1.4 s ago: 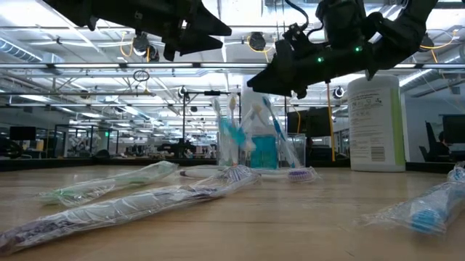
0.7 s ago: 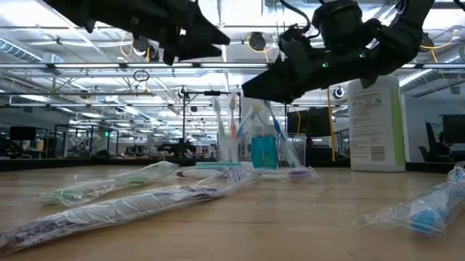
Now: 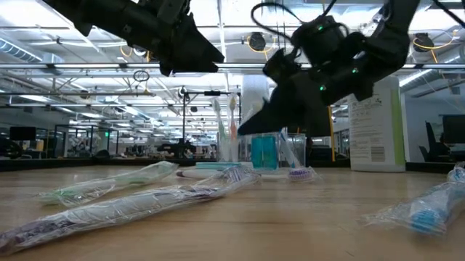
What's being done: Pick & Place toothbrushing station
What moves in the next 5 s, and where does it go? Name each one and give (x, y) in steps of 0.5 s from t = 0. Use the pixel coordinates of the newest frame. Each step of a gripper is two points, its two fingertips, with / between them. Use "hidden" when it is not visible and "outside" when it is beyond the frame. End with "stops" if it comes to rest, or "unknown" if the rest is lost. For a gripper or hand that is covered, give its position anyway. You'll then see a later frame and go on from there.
small blue mouthwash bottle: (224, 167) (224, 167) (224, 167) (224, 167) (222, 167) (214, 167) (216, 160) (236, 126) (253, 100) (259, 112) (260, 129)
wrapped green toothbrush: (109, 184) (109, 184) (109, 184) (109, 184) (109, 184) (108, 184) (102, 185) (99, 186) stops
robot's left gripper: (218, 68)/(224, 58) (216, 72)/(221, 64) (217, 71)/(222, 62) (217, 72)/(222, 63) (217, 72)/(222, 63) (216, 73)/(221, 65) (215, 75)/(220, 67) (205, 77)/(209, 70) (175, 57)/(181, 51) (174, 61)/(181, 56) (174, 60)/(181, 56)
robot's right gripper: (243, 128)/(242, 131) (249, 158)/(248, 158) (251, 159)/(249, 158) (244, 152)/(241, 147) (244, 153)/(242, 150) (246, 180)/(243, 174) (243, 176)/(242, 174) (259, 140)/(257, 135) (271, 97)/(266, 90) (275, 104)/(268, 99) (276, 117)/(267, 112)

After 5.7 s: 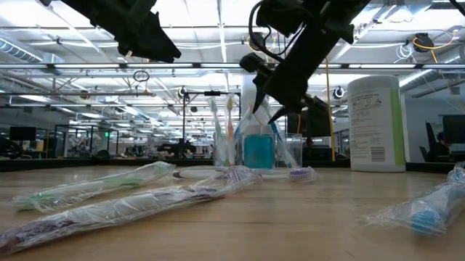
wrapped purple-bristled toothbrush: (244, 174) (244, 174) (244, 174) (244, 174) (244, 174) (246, 150) (248, 110) (264, 78) (288, 90) (299, 101) (296, 114)
wrapped green toothbrush: (96, 186) (96, 186) (96, 186) (96, 186) (96, 186) (90, 187) (79, 188) stops
robot's right gripper: (271, 120)/(258, 111) (265, 100)/(260, 88) (291, 117)/(285, 116) (294, 147)/(289, 146) (296, 179)/(292, 173) (297, 179)/(295, 177) (293, 121)/(292, 119) (297, 60)/(295, 57) (318, 67)/(315, 66) (322, 70)/(320, 68) (316, 78)/(314, 76)

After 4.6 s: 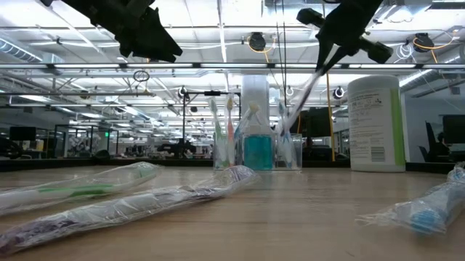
small blue mouthwash bottle: (258, 147) (252, 147) (246, 147) (245, 147) (245, 147) (244, 147) (240, 147) (237, 147) stops
wrapped purple-bristled toothbrush: (301, 102) (294, 116) (288, 130) (283, 128) (279, 126) (275, 125) (274, 126) stops
clear toothbrush organizer: (258, 152) (252, 152) (246, 152) (246, 152) (246, 152) (245, 152) (240, 152) (235, 152) stops
robot's left gripper: (176, 60)/(182, 53) (176, 60)/(182, 53) (176, 60)/(182, 53) (176, 59)/(183, 52) (176, 60)/(183, 51) (177, 60)/(184, 51) (176, 61)/(183, 51) (176, 61)/(183, 51) (180, 57)/(183, 40) (154, 107)/(160, 80) (138, 184)/(150, 165)
robot's right gripper: (323, 71)/(320, 70) (314, 82)/(311, 80) (306, 106)/(302, 103) (301, 99)/(293, 90) (297, 80)/(293, 70) (288, 106)/(283, 97) (294, 107)/(288, 96) (292, 106)/(285, 88) (269, 77)/(271, 67) (265, 74)/(265, 64) (260, 66)/(261, 55)

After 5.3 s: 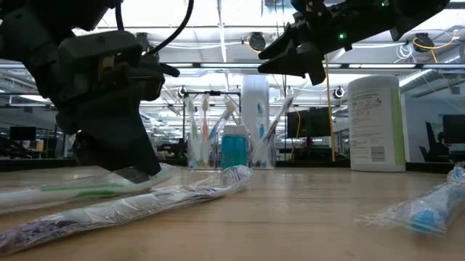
wrapped green toothbrush: (80, 189) (87, 173) (136, 135) (185, 97) (205, 95) (204, 119) (205, 132) (207, 130) stops
robot's left gripper: (137, 196)/(143, 188) (147, 186)/(147, 185) (192, 70)/(192, 70) (206, 28)/(206, 28) (216, 80)/(216, 80) (214, 102)/(214, 102) (212, 107)/(216, 108) (198, 87)/(211, 92) (209, 55)/(219, 46) (216, 57)/(223, 45) (210, 41)/(216, 29)
robot's right gripper: (260, 68)/(261, 57) (260, 68)/(262, 60) (265, 79)/(267, 72) (264, 78)/(267, 73) (265, 80)/(268, 74) (267, 84)/(270, 78) (267, 84)/(270, 78) (268, 85)/(270, 79) (266, 80)/(265, 78) (266, 59)/(255, 72) (254, 115)/(234, 131)

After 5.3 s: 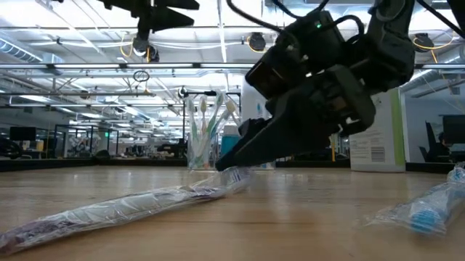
small blue mouthwash bottle: (234, 147) (234, 147) (234, 147) (234, 147) (234, 147) (234, 147) (234, 147) (221, 147) (216, 147) stops
wrapped purple-bristled toothbrush: (272, 128) (272, 128) (272, 128) (272, 128) (272, 128) (272, 128) (272, 128) (259, 130) stops
wrapped green toothbrush: (208, 129) (208, 129) (208, 129) (208, 129) (208, 129) (208, 129) (208, 129) (196, 129) stops
wrapped purple and white toothbrush: (129, 207) (139, 183) (149, 160) (158, 136) (205, 119) (252, 102) (280, 94) (258, 126) stops
clear toothbrush organizer: (232, 152) (232, 152) (232, 152) (232, 152) (232, 152) (232, 152) (232, 152) (218, 152) stops
robot's left gripper: (195, 22)/(200, 8) (184, 37)/(188, 23) (184, 37)/(188, 23) (184, 37)/(188, 24) (181, 39)/(186, 32) (180, 45)/(187, 39) (179, 49)/(187, 44) stops
robot's right gripper: (240, 157)/(224, 165) (254, 177)/(236, 182) (250, 181)/(242, 183) (259, 128)/(254, 130) (298, 70)/(294, 69) (301, 63)/(298, 62) (295, 83)/(292, 81) (273, 104)/(269, 102) (267, 108)/(259, 102) (272, 97)/(265, 90) (292, 81)/(288, 75)

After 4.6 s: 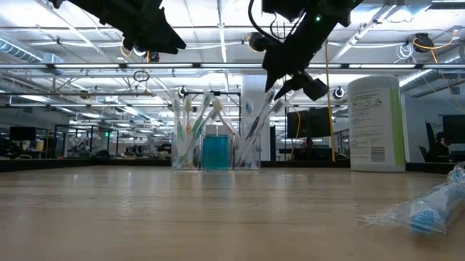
wrapped blue toothbrush: (436, 204) (436, 204) (436, 204) (436, 204) (435, 204) (435, 204) (391, 194) (262, 72) (226, 89) (205, 90) (200, 86)
robot's left gripper: (178, 52)/(186, 47) (180, 51)/(187, 45) (180, 51)/(187, 45) (179, 51)/(187, 45) (182, 50)/(188, 42) (182, 49)/(188, 39) (182, 48)/(188, 39) (185, 46)/(190, 29) (197, 76)/(201, 54) (224, 97)/(229, 73) (231, 99)/(235, 74)
robot's right gripper: (277, 97)/(270, 90) (293, 74)/(290, 69) (312, 75)/(304, 73) (379, 62)/(347, 83) outside/(427, 169) outside/(430, 185) (456, 187)/(449, 186) (300, 93)/(299, 93) (254, 89)/(254, 88) (250, 88)/(249, 88) (240, 79)/(239, 79)

